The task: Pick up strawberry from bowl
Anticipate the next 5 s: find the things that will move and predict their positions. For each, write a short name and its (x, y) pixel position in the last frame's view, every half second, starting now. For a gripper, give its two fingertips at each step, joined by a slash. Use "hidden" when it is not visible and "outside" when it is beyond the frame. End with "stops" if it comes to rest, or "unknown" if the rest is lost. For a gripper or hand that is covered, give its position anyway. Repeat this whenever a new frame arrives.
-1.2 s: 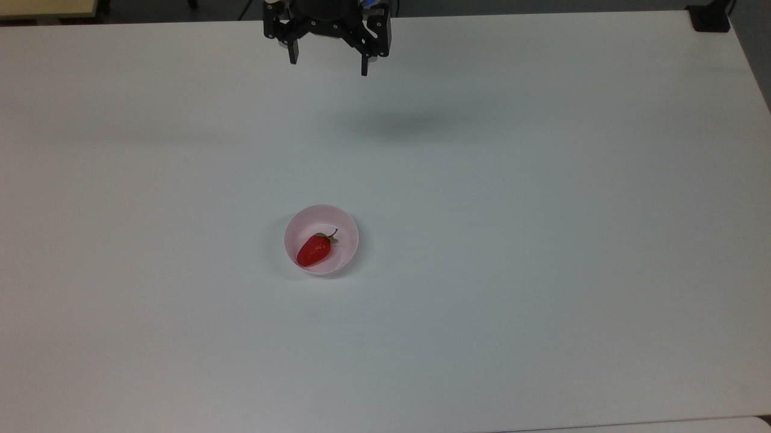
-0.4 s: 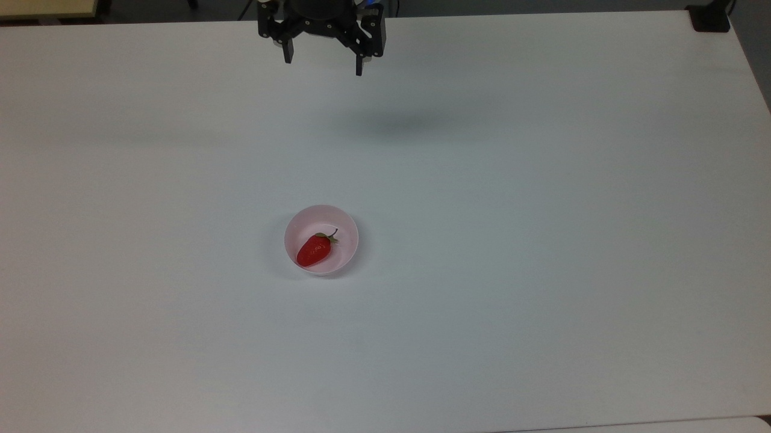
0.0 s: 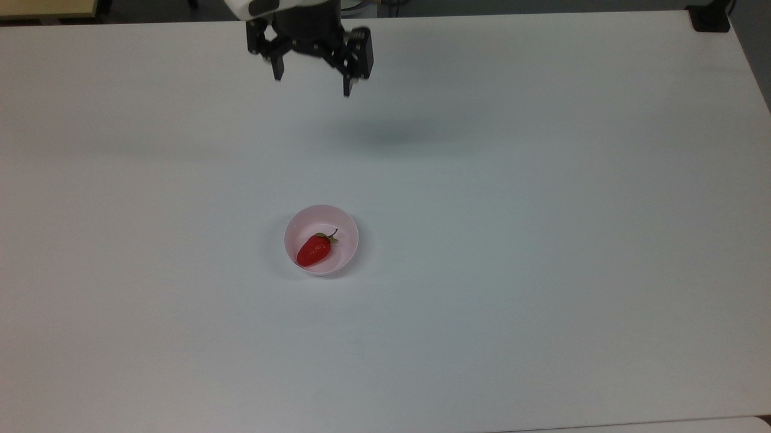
red strawberry: (316, 249) (316, 249) (316, 249) (316, 249) (315, 248) (311, 246) (299, 237) (250, 223) (199, 228) (193, 220) (192, 219)
gripper: (282, 75)/(345, 88) (293, 147)/(344, 171) (300, 204)/(333, 231) (305, 228)/(328, 248) (304, 231)/(331, 255) (307, 237)/(327, 254) (306, 224)/(328, 237) (231, 213)/(257, 221) (191, 225)/(217, 231) (172, 217)/(226, 230) (249, 118)/(313, 132)

